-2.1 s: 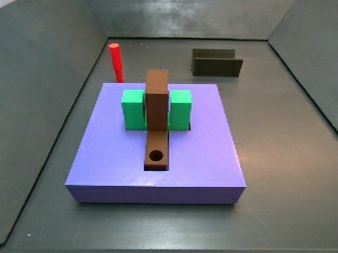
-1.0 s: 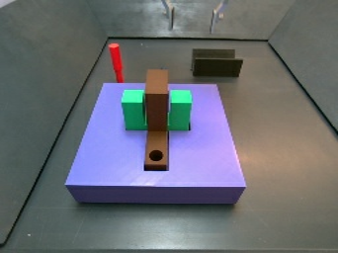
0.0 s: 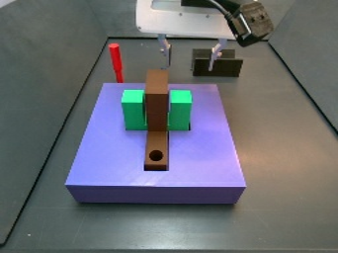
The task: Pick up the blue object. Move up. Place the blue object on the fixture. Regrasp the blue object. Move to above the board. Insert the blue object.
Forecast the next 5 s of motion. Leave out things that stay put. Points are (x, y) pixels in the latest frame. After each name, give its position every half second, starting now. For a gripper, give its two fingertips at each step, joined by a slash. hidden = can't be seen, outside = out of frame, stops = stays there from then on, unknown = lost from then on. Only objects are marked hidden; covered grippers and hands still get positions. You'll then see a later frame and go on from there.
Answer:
gripper: (209, 68)/(170, 65) (203, 74)/(165, 71) (196, 77)/(159, 73) (197, 78)/(160, 77) (192, 81)/(155, 80) (184, 88)/(149, 87) (180, 91)/(145, 89) (178, 93)/(144, 92) (170, 94)/(154, 93) stops

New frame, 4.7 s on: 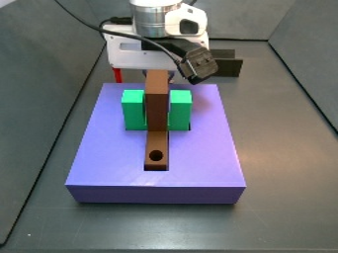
blue hexagonal peg: hidden (165, 69) (166, 62) (172, 53) (182, 44) (201, 32) (217, 27) (229, 26) (227, 35) (222, 45) (220, 46)
gripper: (168, 94)/(152, 93) (172, 92)/(156, 91) (172, 73)/(155, 73) (179, 61)/(163, 61) (190, 48)/(174, 50) (208, 35)/(191, 38) (230, 21)/(212, 26) (241, 21)/(223, 25) (239, 29)/(223, 33) (232, 42)/(217, 45) (231, 41)/(215, 44)

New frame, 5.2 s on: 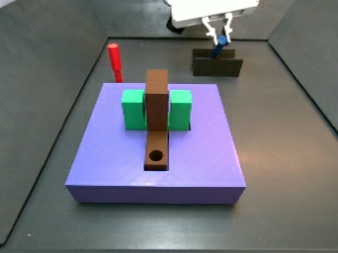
gripper: (229, 43)/(214, 46) (227, 45)/(212, 48) (226, 47)/(211, 50) (226, 50)/(211, 53) (226, 52)/(211, 55) (237, 50)/(204, 56) (244, 40)/(210, 49) (251, 30)/(215, 40) (264, 16)/(225, 25) (262, 12)/(223, 18) (243, 18)/(207, 23)

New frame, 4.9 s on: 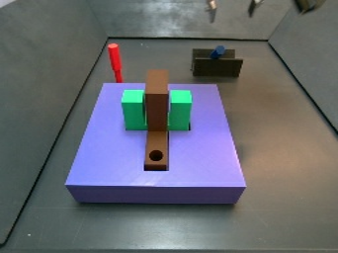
gripper: (248, 15)/(211, 19) (241, 26)/(205, 31) (242, 33)/(207, 38) (241, 40)/(206, 46) (236, 41)/(202, 48) (240, 44)/(206, 52) (239, 48)/(205, 55) (237, 48)/(204, 55) (236, 48)/(203, 55) (235, 50)/(202, 57) (228, 52)/(208, 56)

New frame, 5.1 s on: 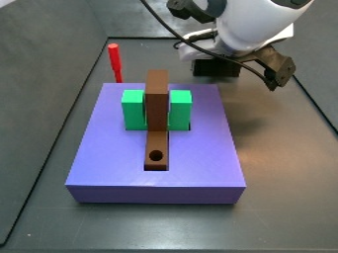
blue hexagonal peg: hidden hidden hidden hidden (232, 4) hidden hidden hidden hidden hidden (179, 29)
gripper: (225, 53)/(211, 56) (227, 53)/(212, 56) (228, 52)/(213, 55) (229, 53)/(215, 56) outside outside outside outside outside outside outside

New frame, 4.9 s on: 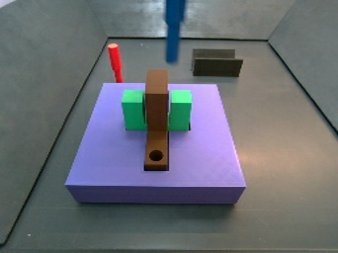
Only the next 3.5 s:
blue hexagonal peg: (174, 18) (196, 70) (168, 103) (164, 114) (159, 120) (157, 123) (158, 129) (159, 135)
gripper: outside (217, 53)/(176, 50) (186, 96)/(152, 93) (180, 113)/(146, 110) (177, 114)/(144, 111) (166, 121)/(134, 117) (173, 133)/(142, 129) (173, 137)/(144, 133)

